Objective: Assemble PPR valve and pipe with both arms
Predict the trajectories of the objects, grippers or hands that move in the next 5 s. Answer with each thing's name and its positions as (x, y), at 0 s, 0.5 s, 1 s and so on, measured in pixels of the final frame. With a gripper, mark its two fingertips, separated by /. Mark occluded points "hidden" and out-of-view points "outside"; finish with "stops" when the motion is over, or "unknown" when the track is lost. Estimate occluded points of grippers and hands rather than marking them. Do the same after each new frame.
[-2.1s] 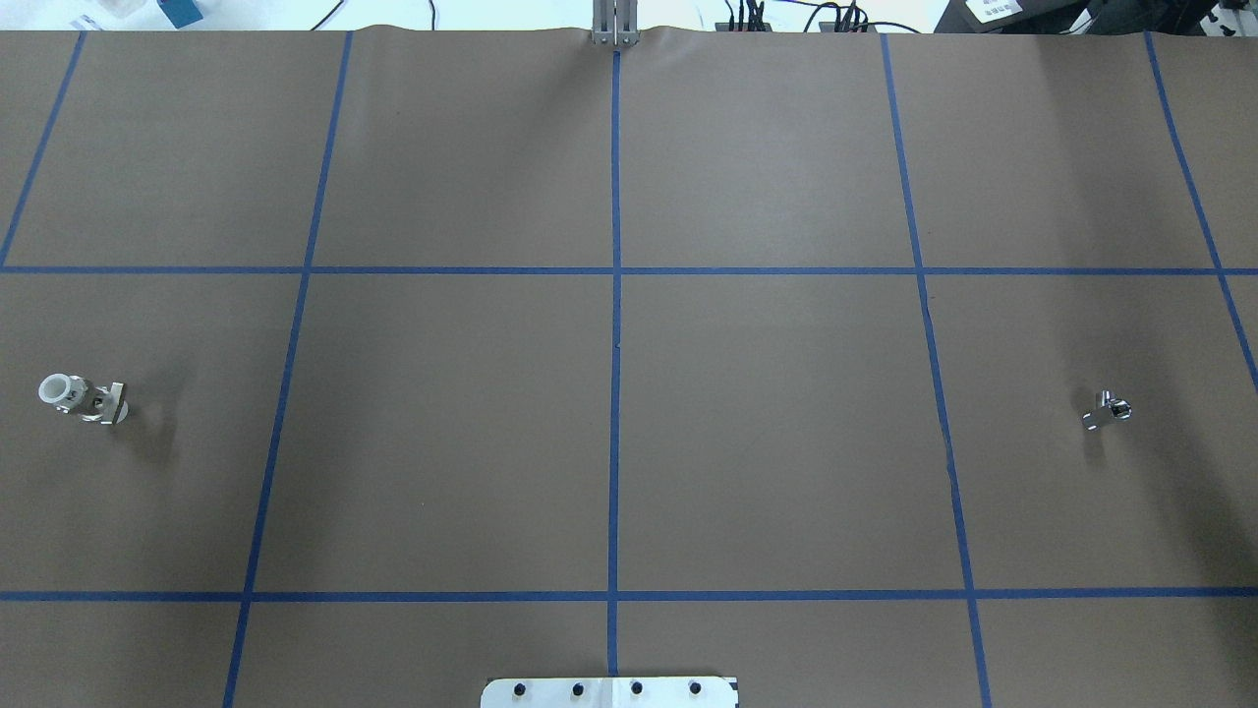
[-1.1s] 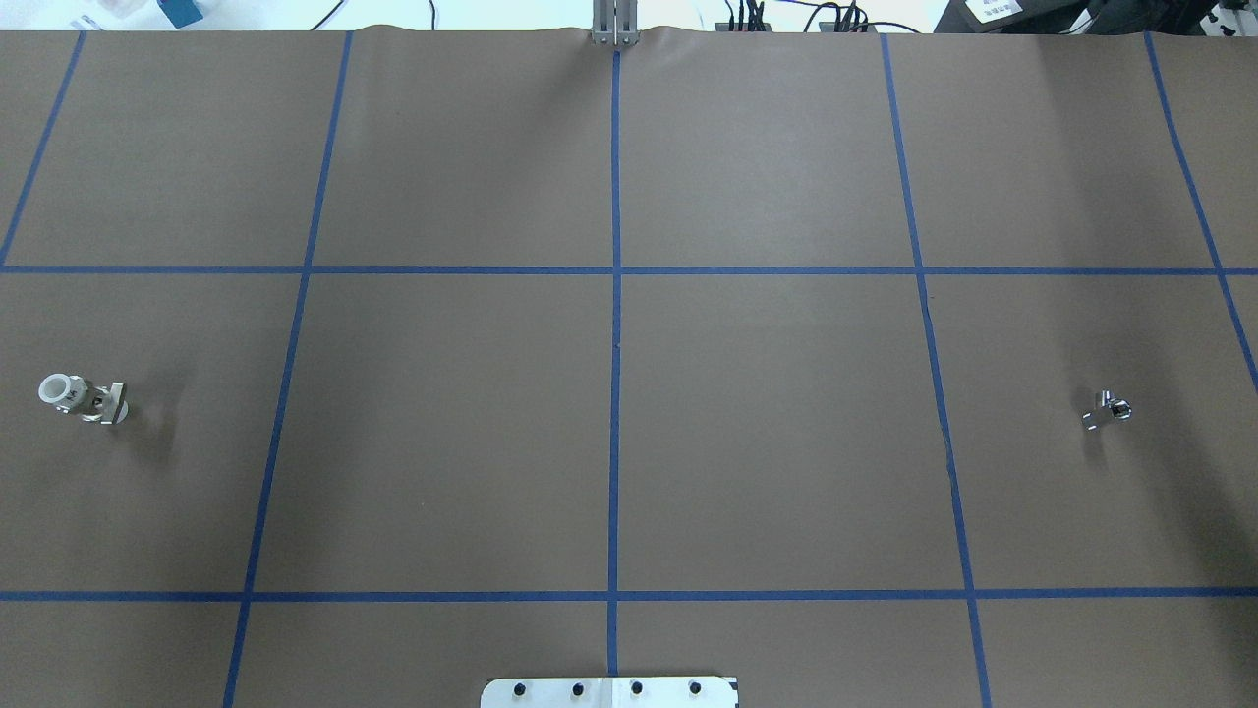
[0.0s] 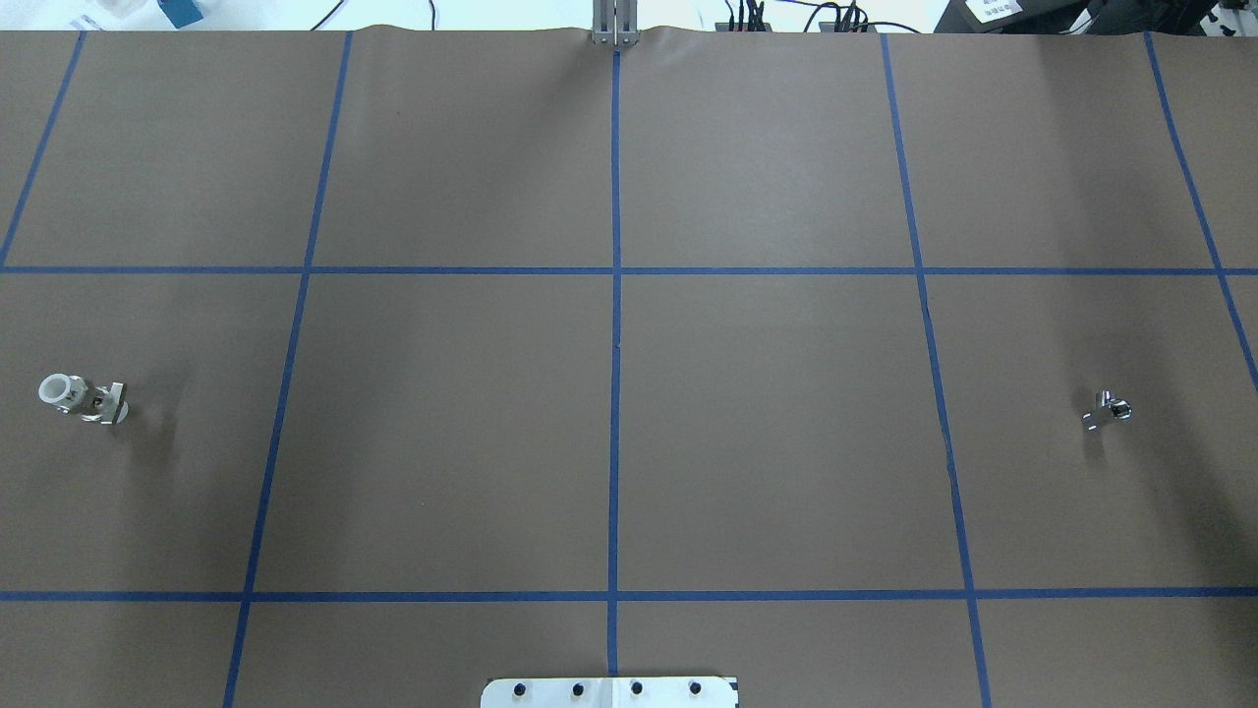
white PPR valve: (85, 399) (85, 399) (85, 399) (85, 399) (87, 402) (105, 410) (252, 370) (413, 324) (557, 285) (615, 272) (618, 275)
robot's left gripper: outside outside/(60, 368) (14, 374)/(89, 384) (29, 376)/(98, 384) (57, 388)/(94, 391) (74, 394)/(104, 396) (156, 336)/(185, 335) (358, 293)/(391, 291) (554, 270)/(585, 267) (594, 264)/(624, 261) (597, 267)/(626, 265)

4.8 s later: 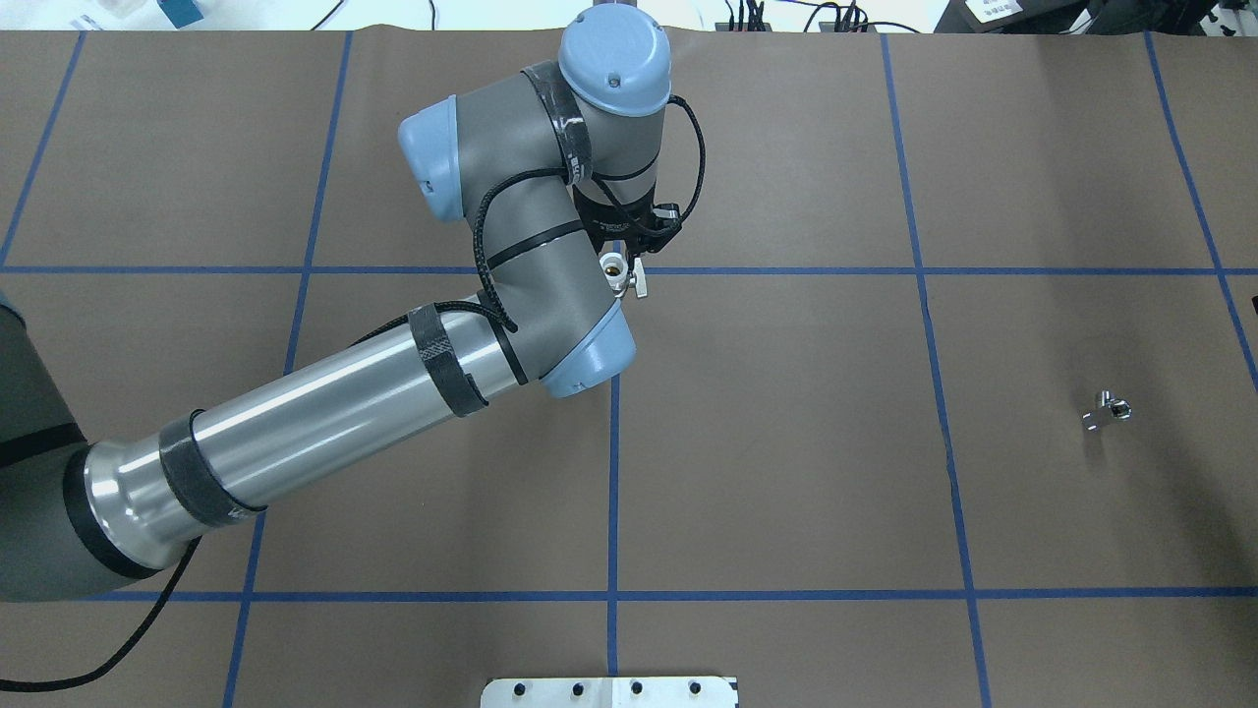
robot's left gripper: (596, 264)/(626, 262) (597, 271)/(626, 269) (599, 272)/(629, 270) (599, 274)/(628, 271) (603, 275)/(632, 272) (602, 277)/(632, 274) (592, 279)/(641, 274) (581, 286)/(633, 280) (432, 314)/(488, 307) (383, 317)/(442, 309) (380, 319)/(439, 310)
robot's right gripper: outside outside outside outside outside outside (1256, 309)/outside (1233, 317)/outside (1122, 349)/(1194, 348) (1088, 383)/(1158, 378) (1086, 396)/(1150, 391)

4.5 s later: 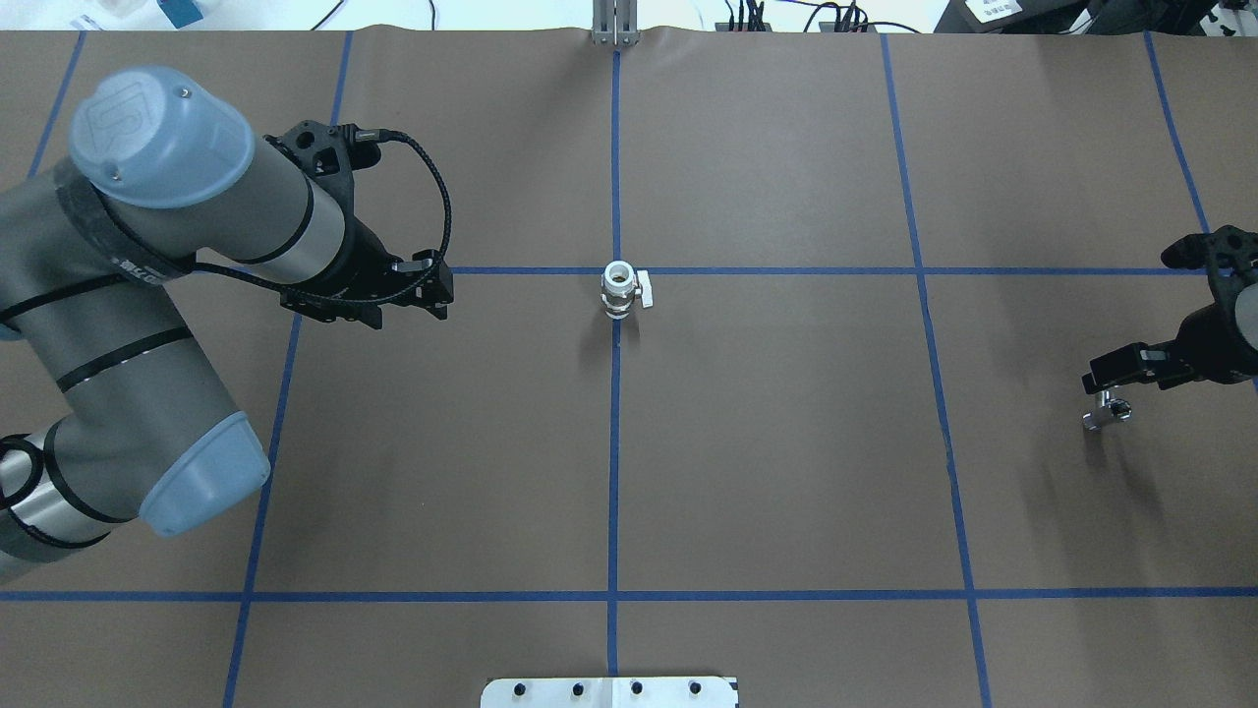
small chrome pipe fitting: (1107, 411) (1107, 411) (1107, 411) (1106, 411) (1105, 413) (1089, 402) (1000, 330) (855, 253) (721, 225) (640, 231) (624, 250)
robot's left gripper: (383, 318)/(442, 309) (380, 319)/(439, 310) (380, 319)/(439, 311) (381, 319)/(439, 311) (381, 319)/(440, 310) (378, 312)/(437, 303) (345, 287)/(405, 277) (267, 277)/(325, 278) (153, 270)/(210, 278) (136, 270)/(193, 279) (135, 270)/(192, 279)
robot's right gripper: (1088, 383)/(1157, 379) (1086, 396)/(1150, 391) (1088, 408)/(1152, 403) (1090, 413)/(1145, 408) (1105, 415)/(1126, 413) (1092, 406)/(1112, 404) (1007, 337)/(1028, 338) (853, 240)/(876, 244) (693, 222)/(717, 230) (620, 224)/(643, 232) (612, 246)/(634, 253)

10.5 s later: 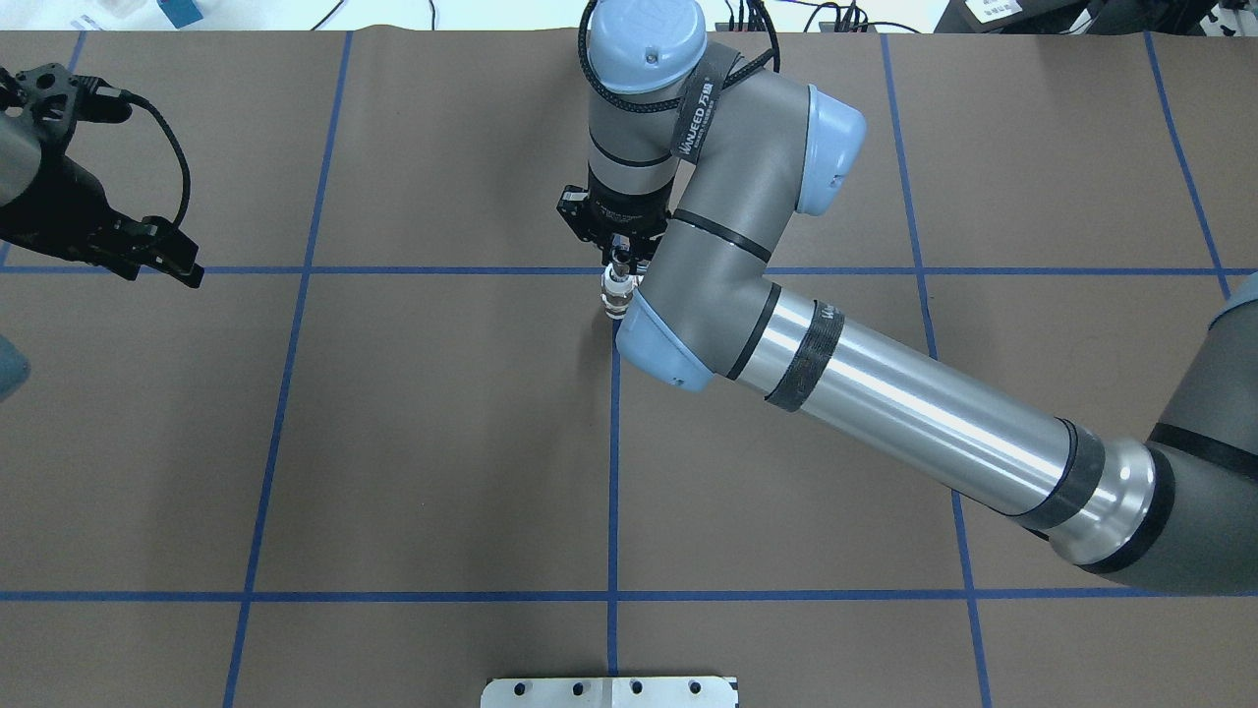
robot's left gripper: (139, 271)/(198, 279) (139, 272)/(199, 279) (139, 271)/(199, 278) (139, 271)/(198, 278) (138, 272)/(198, 279) (138, 271)/(198, 278) (131, 266)/(191, 273) (11, 254)/(76, 269) outside outside outside
robot's right gripper: (611, 259)/(632, 266) (614, 261)/(635, 268) (614, 262)/(635, 268) (606, 259)/(644, 270) (600, 258)/(648, 272) (596, 253)/(646, 268) (641, 239)/(703, 259) (831, 241)/(912, 257) (1072, 249)/(1157, 246) (1252, 300)/outside outside

